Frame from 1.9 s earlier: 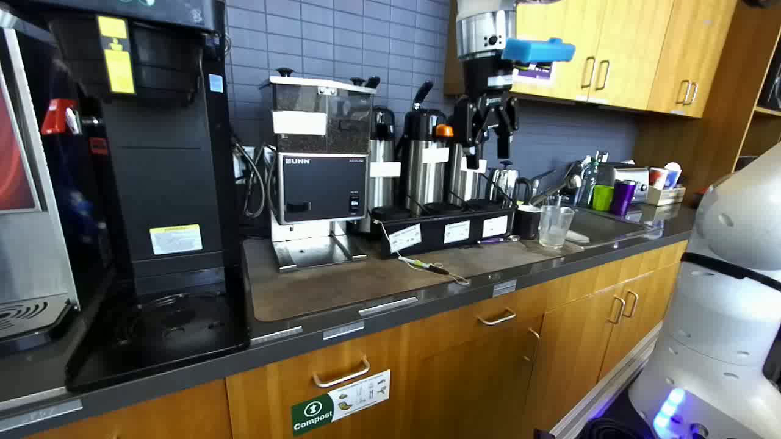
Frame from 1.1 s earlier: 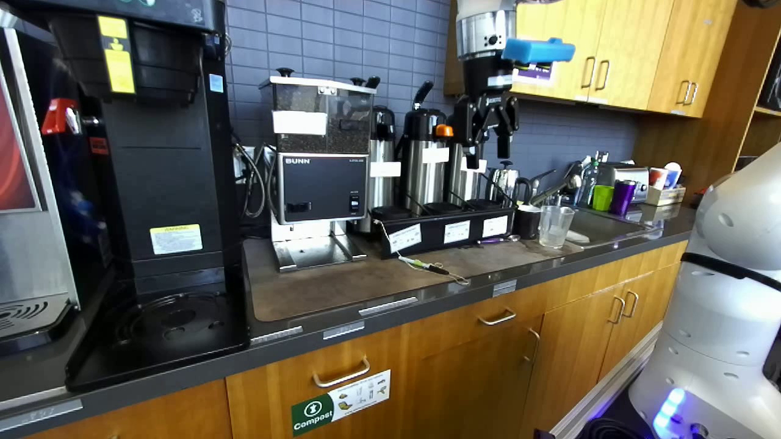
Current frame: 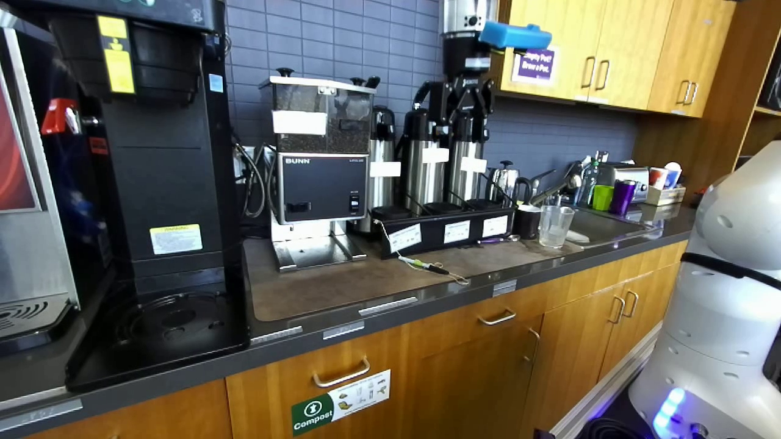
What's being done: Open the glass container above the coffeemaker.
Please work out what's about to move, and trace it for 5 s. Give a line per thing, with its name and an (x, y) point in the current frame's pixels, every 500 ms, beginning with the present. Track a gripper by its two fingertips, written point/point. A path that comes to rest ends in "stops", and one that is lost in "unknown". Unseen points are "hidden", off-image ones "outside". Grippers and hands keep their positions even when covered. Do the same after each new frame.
gripper: (474, 142)/(446, 149) (451, 103)/(420, 106) (437, 78)/(406, 79) (429, 69)/(397, 69) (428, 64)/(396, 62) (416, 65)/(384, 63) (398, 72)/(368, 72) (389, 71)/(360, 69) (382, 73)/(352, 68) (377, 81)/(348, 76) (373, 88)/(345, 83)

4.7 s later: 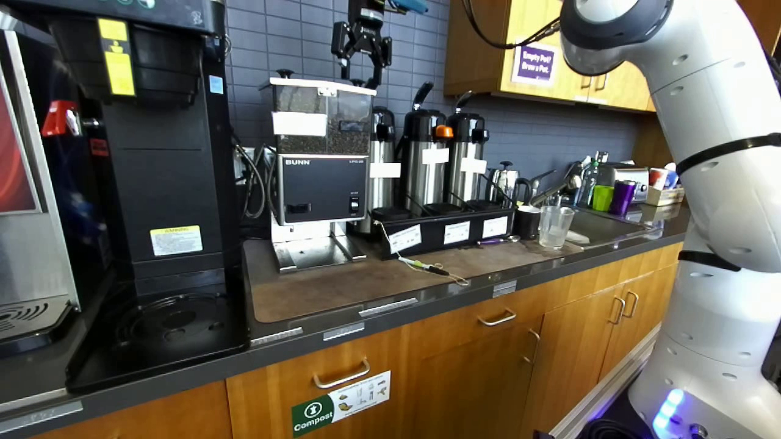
coffee bean hopper lid with black knob: (347, 85) (347, 85) (347, 85) (347, 84) (346, 82) (346, 81) (345, 78) (342, 75) (339, 71) (337, 69) (334, 65)
gripper: (375, 85)/(346, 80) (371, 90)/(345, 85) (364, 89)/(351, 87) (363, 87)/(350, 86) (362, 79)/(350, 80) (360, 72)/(348, 75) (358, 66)/(346, 71) (355, 60)/(343, 67) (352, 54)/(341, 63) (348, 50)/(339, 60) (345, 46)/(337, 56)

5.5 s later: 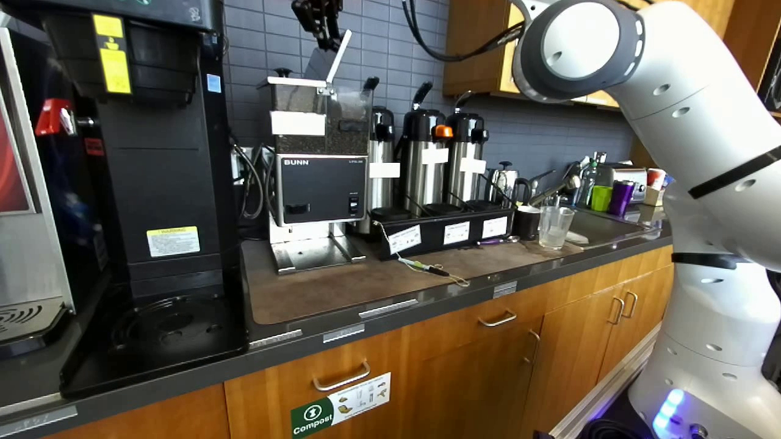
gripper: (333, 36)/(324, 46) (271, 26)/(257, 29) (277, 18)/(261, 19) (326, 20)/(313, 21) outside (429, 5)/(417, 0) (454, 26)/(443, 22) (476, 21)/(464, 17) (486, 23)/(471, 24) (500, 18)/(484, 23) (535, 7)/(519, 14)

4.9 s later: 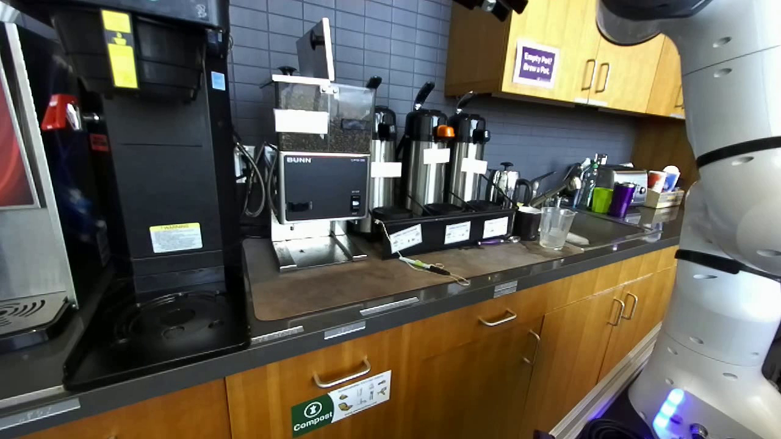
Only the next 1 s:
gripper: (524, 10)/(509, 17) outside/(560, 1) (610, 16)/(594, 26)

